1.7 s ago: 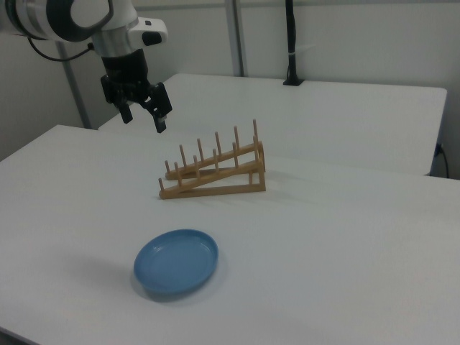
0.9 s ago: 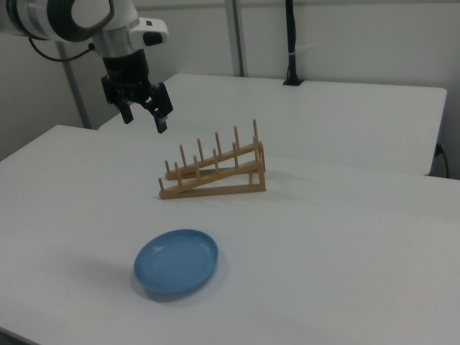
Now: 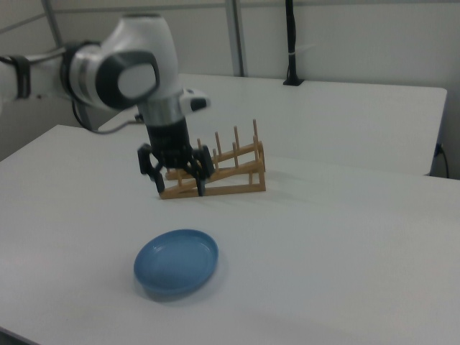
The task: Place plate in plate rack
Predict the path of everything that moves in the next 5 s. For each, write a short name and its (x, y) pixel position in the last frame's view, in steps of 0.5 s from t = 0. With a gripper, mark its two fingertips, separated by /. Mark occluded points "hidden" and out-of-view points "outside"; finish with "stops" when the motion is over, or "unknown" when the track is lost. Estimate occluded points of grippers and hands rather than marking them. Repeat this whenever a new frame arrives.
blue plate: (176, 262) (176, 262) (176, 262) (177, 260) (178, 255) (179, 251) (177, 250) (175, 250) (176, 243) (182, 226) (187, 208)
gripper: (201, 192)/(164, 189) (223, 244)/(188, 239) (227, 266)/(197, 259) (221, 273)/(204, 267) (214, 243)/(213, 243) (206, 205)/(206, 205) (221, 251)/(196, 241) (216, 261)/(202, 255) (212, 258)/(208, 256) (213, 250)/(211, 249) (219, 217)/(217, 217)

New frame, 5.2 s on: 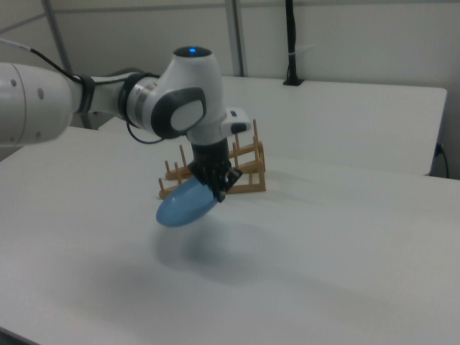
blue plate: (190, 201) (195, 155) (201, 108) (205, 116) (208, 125) (209, 133) (209, 141) stops
gripper: (222, 201)/(220, 200) (221, 139)/(219, 139) (214, 103)/(213, 103) (210, 110)/(209, 110) (212, 120)/(211, 120) (214, 128)/(211, 129) (216, 125)/(204, 125) (192, 123)/(184, 109) (138, 146)/(139, 127) (140, 138)/(123, 124) (166, 138)/(136, 130)

